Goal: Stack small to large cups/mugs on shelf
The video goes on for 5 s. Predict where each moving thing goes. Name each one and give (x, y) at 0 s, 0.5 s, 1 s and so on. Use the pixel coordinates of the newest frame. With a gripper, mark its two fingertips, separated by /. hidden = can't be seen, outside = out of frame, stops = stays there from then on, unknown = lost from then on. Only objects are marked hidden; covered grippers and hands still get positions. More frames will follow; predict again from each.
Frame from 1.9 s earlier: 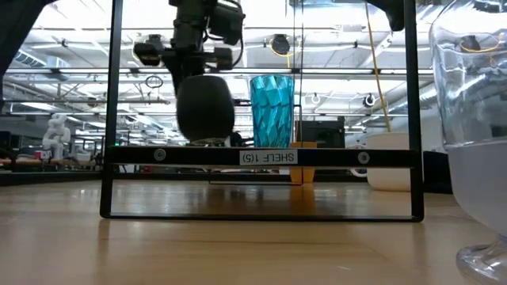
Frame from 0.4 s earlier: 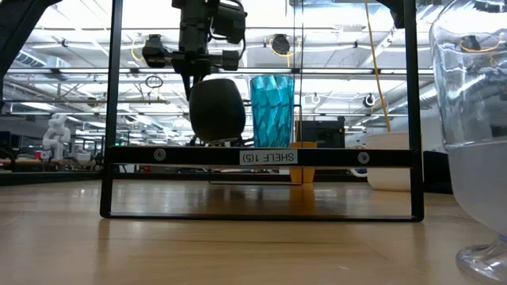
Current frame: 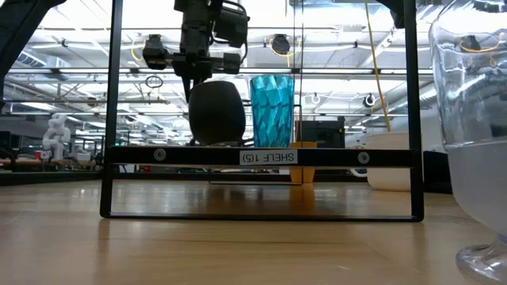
black rounded mug: (217, 113) (222, 120) (223, 127) (231, 126) stops
teal faceted tumbler: (272, 113) (273, 113) (277, 113) (279, 113) (286, 114) stops
robot's left gripper: (190, 100)/(191, 100) (199, 109)/(200, 110) (197, 113)/(198, 113) (200, 114)/(203, 114) (204, 113)/(206, 113) (205, 112)/(214, 112) (207, 111)/(217, 110) (205, 92)/(215, 90) (218, 45)/(227, 38) (234, 10)/outside outside
robot's right gripper: outside outside outside outside outside/(359, 1) outside/(360, 2) outside/(360, 5) outside/(360, 7) outside/(363, 30) (349, 23)/(356, 63) outside/(358, 45)

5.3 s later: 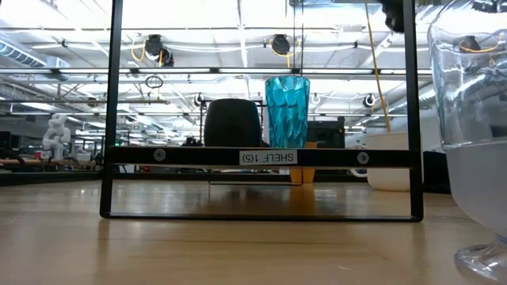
robot's right gripper: outside outside outside outside (410, 27)/(403, 52) (470, 72)/(450, 101) (462, 80)/(418, 101) (430, 104)/(399, 111) (427, 115)/(396, 119) (424, 122)/(401, 126) (419, 138)/(397, 139)

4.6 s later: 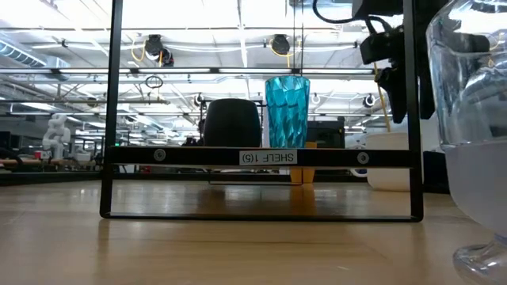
white mug: (391, 162) (391, 162) (400, 161) (405, 161) (411, 161) (393, 110) (374, 59) (345, 76) (326, 88) (313, 96) (305, 105)
robot's left gripper: outside outside outside outside outside outside (207, 8)/outside (191, 17)/(191, 9) (185, 13)/(184, 5) outside outside
robot's right gripper: (422, 125)/(399, 128) (419, 138)/(398, 139) (447, 161)/(424, 159) (439, 158)/(423, 157) (430, 158)/(429, 158) (418, 114)/(418, 114) (386, 44)/(386, 44) (351, 55)/(351, 55) (333, 93)/(333, 93) (322, 89)/(322, 89) (318, 89)/(318, 89)

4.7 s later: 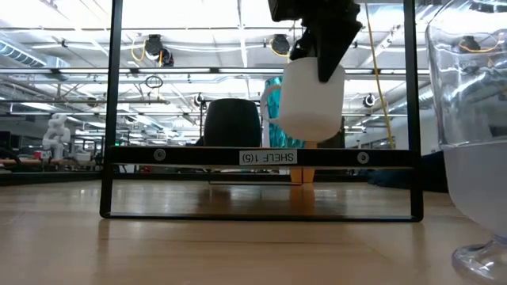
white mug: (307, 100) (303, 108) (299, 117) (295, 120) stops
robot's right gripper: (323, 90)/(323, 90) (319, 94)/(319, 94) (325, 118)/(325, 118) (322, 122)/(322, 122) (322, 120)/(316, 121) (325, 112)/(311, 115) (339, 91)/(324, 96) (361, 41)/(353, 51) outside/(412, 9) outside outside

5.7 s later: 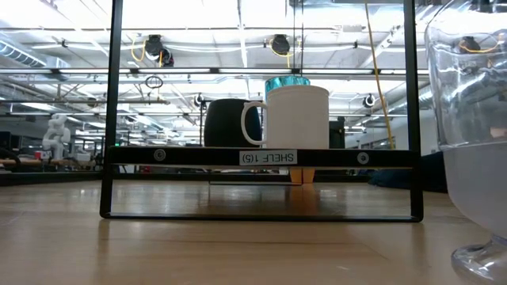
robot's right gripper: outside outside outside outside outside (498, 37)/(498, 37) outside outside outside outside outside

